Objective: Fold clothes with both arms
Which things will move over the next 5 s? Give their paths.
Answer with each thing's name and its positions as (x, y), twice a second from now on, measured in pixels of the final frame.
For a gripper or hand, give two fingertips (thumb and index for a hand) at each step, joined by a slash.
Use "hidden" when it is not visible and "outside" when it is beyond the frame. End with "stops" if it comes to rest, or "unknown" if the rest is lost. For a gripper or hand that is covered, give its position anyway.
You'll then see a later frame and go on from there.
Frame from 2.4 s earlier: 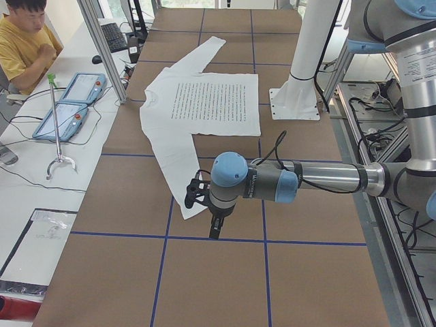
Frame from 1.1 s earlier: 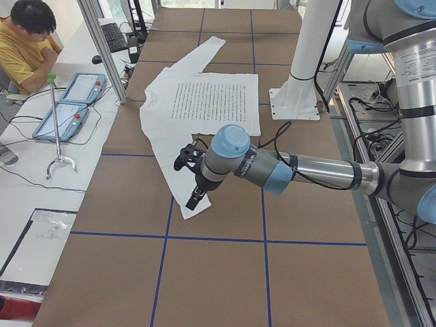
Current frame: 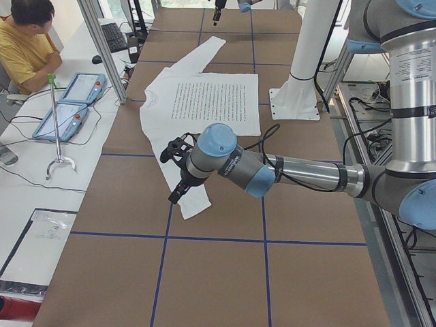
hand on the right: outside (50, 44)/(54, 50) (50, 45)/(52, 51) (50, 46)/(51, 51) (50, 46)/(49, 52) (53, 47)/(53, 53) (56, 48)/(56, 54) stops
robot's right gripper: (214, 27)/(214, 22) (214, 35)/(213, 31) (214, 38)/(214, 34) (214, 40)/(213, 36) (214, 40)/(213, 37) (213, 39)/(213, 38) (210, 33)/(210, 33) (202, 23)/(202, 23) (188, 24)/(188, 24) (174, 47)/(174, 46) (172, 76)/(172, 76)

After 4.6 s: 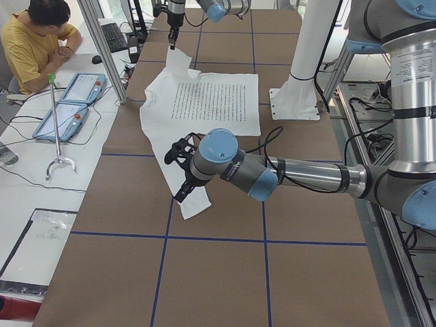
robot's left gripper: (180, 196)/(196, 177) (181, 199)/(197, 180) (182, 201)/(197, 182) (180, 201)/(195, 181) (174, 189)/(191, 172) (178, 196)/(194, 178) (186, 200)/(200, 184) (196, 206)/(209, 192) (202, 205)/(215, 192) (202, 207)/(212, 197) (203, 206)/(210, 200)
robot's right gripper: (173, 50)/(173, 50) (173, 79)/(173, 78) (170, 92)/(171, 89) (164, 91)/(170, 82) (161, 71)/(165, 63) (169, 42)/(169, 35) (188, 21)/(186, 16) (202, 15)/(200, 9) stops

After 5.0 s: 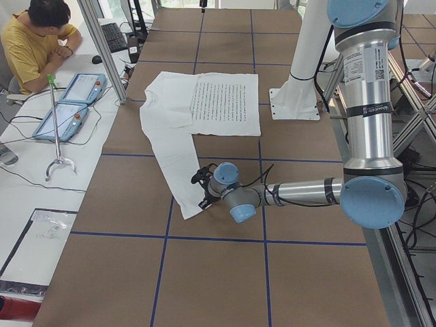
white printed long-sleeve shirt: (191, 117) (191, 116) (191, 114) (192, 111) (195, 107) (197, 103) stops
robot's left gripper: (203, 206)/(210, 200) (206, 200)/(206, 200) (192, 170)/(193, 170) (164, 131)/(164, 131) (159, 82)/(159, 82) (172, 59)/(172, 59) (193, 65)/(193, 65) (194, 74)/(200, 66) (177, 76)/(188, 67) (161, 84)/(176, 78) (161, 84)/(177, 78)
robot's right gripper: (203, 14)/(201, 8) (203, 13)/(201, 8) (203, 13)/(201, 8) (203, 13)/(201, 8) (204, 14)/(202, 8) (204, 13)/(202, 7) (204, 13)/(203, 7) (204, 12)/(202, 7) (198, 19)/(196, 14) (190, 43)/(189, 36) (182, 67)/(183, 59)

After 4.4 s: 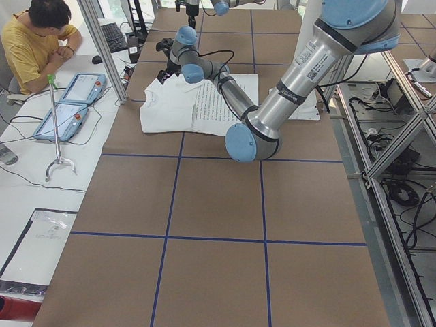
robot's left gripper: (162, 83)/(176, 76) (161, 84)/(177, 79) (164, 80)/(180, 74) (164, 79)/(181, 74) (164, 79)/(181, 74) (164, 79)/(181, 74) (164, 81)/(181, 75) (165, 84)/(181, 79) (165, 85)/(181, 80) (167, 87)/(182, 80) (181, 100)/(193, 89)
robot's right gripper: (191, 38)/(190, 32) (183, 64)/(184, 56) (179, 82)/(180, 75) (181, 91)/(182, 86) (185, 94)/(185, 89) (185, 92)/(185, 91) (183, 87)/(183, 87) (185, 78)/(185, 78) (184, 75)/(184, 74) (181, 72)/(181, 65) (196, 62)/(198, 55)

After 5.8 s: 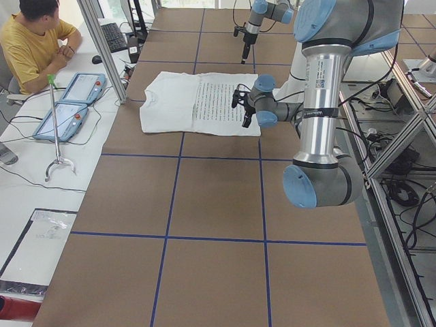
robot's left gripper: (242, 125)/(245, 110) (264, 136)/(264, 121) (266, 132)/(266, 123) (261, 133)/(261, 123) (258, 135)/(258, 125) (256, 135)/(256, 126) (256, 132)/(256, 128) (256, 129)/(256, 129) (256, 122)/(256, 121) (256, 116)/(256, 116) (255, 115)/(255, 114)
robot's right gripper: (241, 64)/(242, 58) (246, 66)/(247, 60) (246, 66)/(247, 60) (246, 66)/(246, 60) (246, 66)/(246, 60) (246, 66)/(246, 60) (246, 66)/(246, 60) (246, 66)/(246, 60) (246, 65)/(247, 60) (248, 72)/(249, 68) (251, 75)/(251, 72)

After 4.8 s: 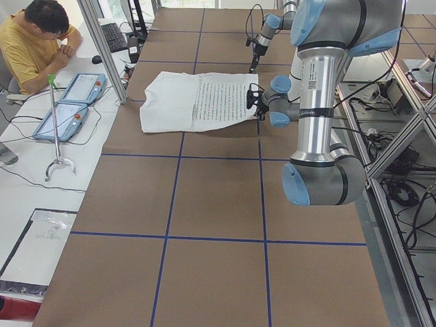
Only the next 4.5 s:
white printed long-sleeve shirt: (198, 102) (198, 102) (198, 102) (201, 100) (205, 97) (208, 96) (207, 97) (204, 98) (201, 99) (199, 99)
hand on the right: (61, 47)/(60, 52) (61, 47)/(60, 53) (61, 48)/(60, 53) (60, 44)/(58, 47) (58, 39)/(55, 39) (57, 35)/(53, 32) (57, 36)/(53, 33) (58, 38)/(54, 37) (59, 43)/(56, 45) (60, 47)/(57, 51)
robot's left gripper: (255, 115)/(255, 115) (255, 115)/(255, 114) (254, 115)/(254, 114) (254, 114)/(254, 114) (256, 106)/(256, 106) (264, 89)/(264, 88) (252, 87)/(252, 87) (236, 89)/(236, 89) (233, 93)/(233, 93) (227, 95)/(227, 95)
robot's right gripper: (250, 74)/(250, 71) (253, 76)/(253, 73) (255, 77)/(255, 74) (256, 76)/(256, 75) (258, 63)/(258, 63) (260, 40)/(260, 40) (248, 37)/(248, 37) (229, 38)/(229, 38) (225, 38)/(225, 38) (225, 38)/(225, 38)

